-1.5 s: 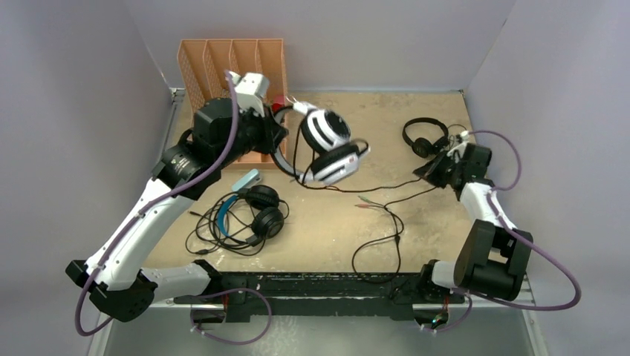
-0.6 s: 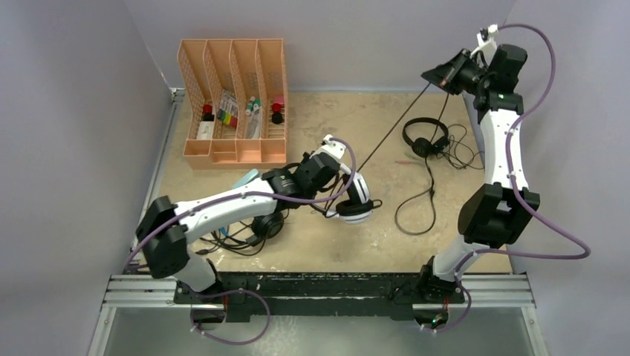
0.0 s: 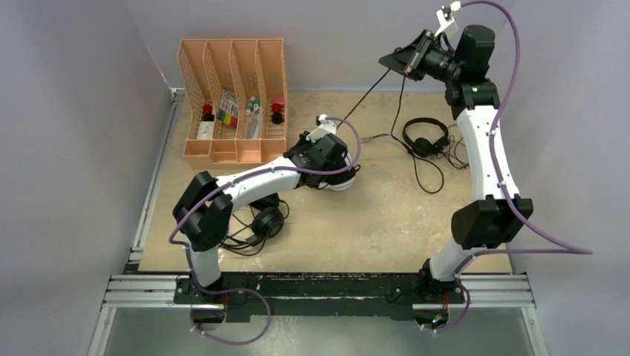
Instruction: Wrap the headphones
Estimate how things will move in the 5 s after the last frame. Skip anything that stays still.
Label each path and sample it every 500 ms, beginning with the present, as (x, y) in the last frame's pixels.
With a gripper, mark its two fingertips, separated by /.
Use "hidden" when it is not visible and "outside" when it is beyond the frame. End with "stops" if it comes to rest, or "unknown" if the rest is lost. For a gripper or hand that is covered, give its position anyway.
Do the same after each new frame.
white and black wired headphones: (333, 167) (333, 132) (333, 97) (334, 94) (333, 114) (335, 176) (332, 186) (336, 175) (336, 128) (335, 94) (324, 92)
robot's left gripper: (291, 150)/(293, 150) (275, 137)/(277, 137) (286, 105)/(288, 105) (301, 99)/(302, 99) (305, 116)/(306, 116) (313, 162)/(315, 163) (297, 175)/(299, 175) (293, 163)/(295, 164) (288, 130)/(290, 130) (288, 104)/(290, 103) (293, 86)/(294, 85)
robot's right gripper: (382, 59)/(382, 59) (378, 81)/(378, 81) (354, 135)/(354, 135) (349, 155)/(349, 155) (346, 136)/(347, 136) (349, 117)/(349, 120) (365, 74)/(365, 75) (355, 74)/(355, 75) (347, 97)/(347, 97) (348, 123)/(348, 123) (347, 144)/(347, 145)

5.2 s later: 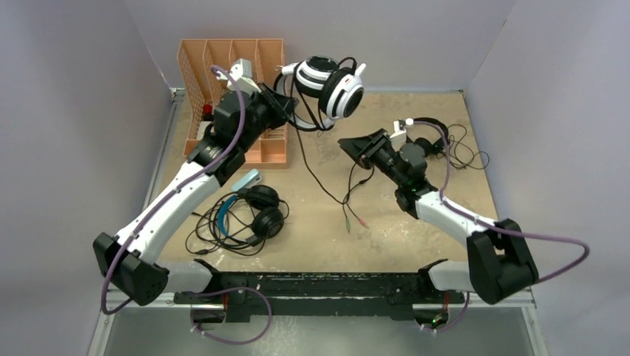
white and black wired headphones: (319, 91) (315, 88) (311, 85) (297, 70) (289, 54) (303, 94) (313, 170) (312, 175) (328, 135) (338, 104) (339, 80)
robot's left gripper: (294, 100)/(296, 99) (278, 106)/(279, 106) (278, 100)/(280, 99) (255, 94)/(257, 93) (245, 63)/(247, 62) (272, 83)/(274, 83) (290, 152)/(291, 153) (275, 136)/(276, 138) (279, 119)/(281, 120) (290, 101)/(292, 100) (297, 88)/(299, 87)
robot's right gripper: (339, 140)/(341, 143) (321, 178)/(327, 161) (312, 195)/(319, 178) (324, 169)/(324, 169) (332, 206)/(332, 205) (349, 176)/(349, 176) (353, 148)/(353, 148) (347, 145)/(347, 145) (330, 162)/(330, 162) (328, 163)/(330, 162) (336, 169)/(346, 166)

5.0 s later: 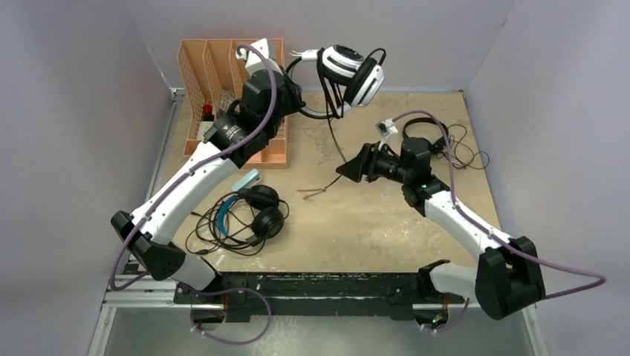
white and black wired headphones: (339, 79) (329, 67) (333, 61) (335, 74) (339, 81) (340, 83) (328, 90) (310, 66) (322, 102) (353, 181) (364, 187)
robot's left gripper: (297, 87)/(299, 86) (288, 79)/(290, 78) (295, 71)/(297, 70) (297, 81)/(299, 80) (302, 85)/(304, 85) (303, 87)/(304, 87) (292, 90)/(294, 89) (267, 73)/(269, 72) (266, 78)/(269, 77) (332, 169)/(334, 171) (323, 168)/(324, 169)
robot's right gripper: (337, 169)/(347, 166) (355, 172)/(371, 166) (364, 152)/(379, 162) (301, 174)/(314, 180) (291, 174)/(301, 180) (294, 195)/(294, 195) (347, 165)/(347, 165) (319, 209)/(320, 209) (350, 189)/(351, 189) (375, 115)/(376, 115) (391, 77)/(391, 77)

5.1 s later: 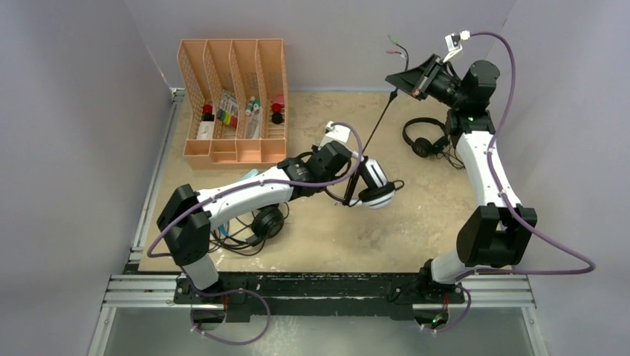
white and black wired headphones: (365, 182) (349, 145) (344, 118) (327, 96) (317, 98) (320, 128) (313, 122) (305, 101) (303, 87) stops
robot's left gripper: (322, 167)/(324, 167) (308, 148)/(310, 148) (313, 133)/(314, 132) (311, 123)/(312, 122) (300, 123)/(301, 121) (291, 126)/(293, 126) (275, 115)/(277, 115) (262, 100)/(264, 100) (261, 83)/(263, 82) (263, 85)/(265, 84) (267, 88)/(269, 87)
robot's right gripper: (388, 76)/(388, 76) (339, 107)/(340, 107) (332, 143)/(332, 143) (341, 153)/(341, 153) (342, 153)/(342, 153) (339, 177)/(341, 178) (326, 177)/(331, 188) (319, 155)/(314, 176) (318, 144)/(313, 169) (303, 140)/(299, 170) (292, 139)/(289, 165)

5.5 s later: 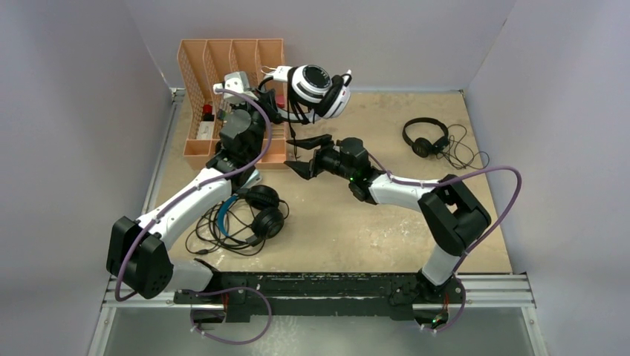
white and black wired headphones: (310, 93) (308, 107) (311, 123) (314, 131) (310, 131) (299, 122) (301, 129) (311, 142) (317, 148) (317, 151) (323, 156)
robot's left gripper: (270, 89)/(272, 89) (272, 101)/(274, 100) (294, 121)/(295, 120) (303, 136)/(304, 136) (310, 139)/(310, 138) (320, 132)/(321, 131) (323, 105)/(323, 105) (317, 95)/(318, 96) (313, 91)/(314, 93) (315, 88)/(316, 90) (307, 89)/(309, 92)
robot's right gripper: (287, 143)/(285, 161) (300, 158)/(300, 158) (334, 143)/(334, 143) (330, 146)/(330, 146) (324, 139)/(324, 139) (303, 119)/(303, 119) (300, 129)/(300, 129) (316, 142)/(317, 141) (317, 140)/(324, 132) (325, 138)/(331, 129) (318, 141)/(318, 141)

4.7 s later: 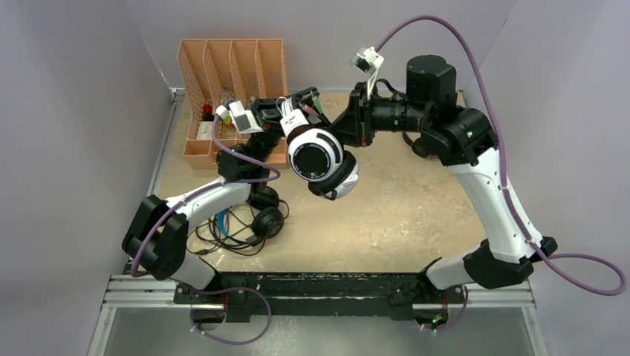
white and black wired headphones: (316, 152) (326, 158) (336, 162) (338, 163) (341, 171) (336, 178) (332, 167) (308, 129) (292, 104) (286, 105) (285, 116)
robot's left gripper: (316, 89)/(317, 91) (309, 89)/(311, 91) (307, 100)/(310, 101) (305, 108)/(308, 109) (314, 109)/(316, 110) (313, 105)/(317, 107) (302, 97)/(305, 99) (320, 91)/(321, 91) (321, 84)/(321, 84) (329, 84)/(329, 85) (327, 88)/(327, 89)
robot's right gripper: (322, 133)/(324, 131) (316, 145)/(316, 145) (320, 144)/(320, 144) (317, 148)/(318, 147) (320, 160)/(320, 160) (316, 167)/(316, 167) (318, 157)/(318, 157) (318, 134)/(318, 134) (327, 125)/(327, 125) (315, 124)/(316, 124) (302, 121)/(302, 121)

